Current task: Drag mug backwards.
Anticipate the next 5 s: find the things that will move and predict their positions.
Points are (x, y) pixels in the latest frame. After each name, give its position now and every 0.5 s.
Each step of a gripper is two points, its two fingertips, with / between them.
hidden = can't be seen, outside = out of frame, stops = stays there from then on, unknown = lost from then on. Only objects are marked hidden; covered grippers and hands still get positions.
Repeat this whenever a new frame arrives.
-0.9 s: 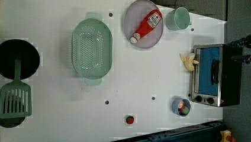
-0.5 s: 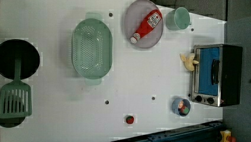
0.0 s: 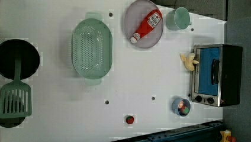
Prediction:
green mug: (178, 19) (178, 19) (178, 19) (178, 19) (178, 19) (176, 23) (175, 38) (175, 54) (174, 68) (173, 76) (172, 84)
black robot gripper: outside (207, 26)/(215, 43) (190, 28)/(195, 45) (184, 24)/(187, 41) (178, 25)/(176, 40) (175, 30)/(170, 38) (174, 45)/(171, 52) (174, 62)/(172, 68) (173, 76)/(174, 82) (172, 84)/(174, 92) (174, 90)/(177, 100)

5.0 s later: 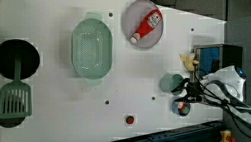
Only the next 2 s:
black robot gripper: (171, 92)/(174, 101) (210, 71)/(214, 90) outside outside (235, 69)/(244, 89)

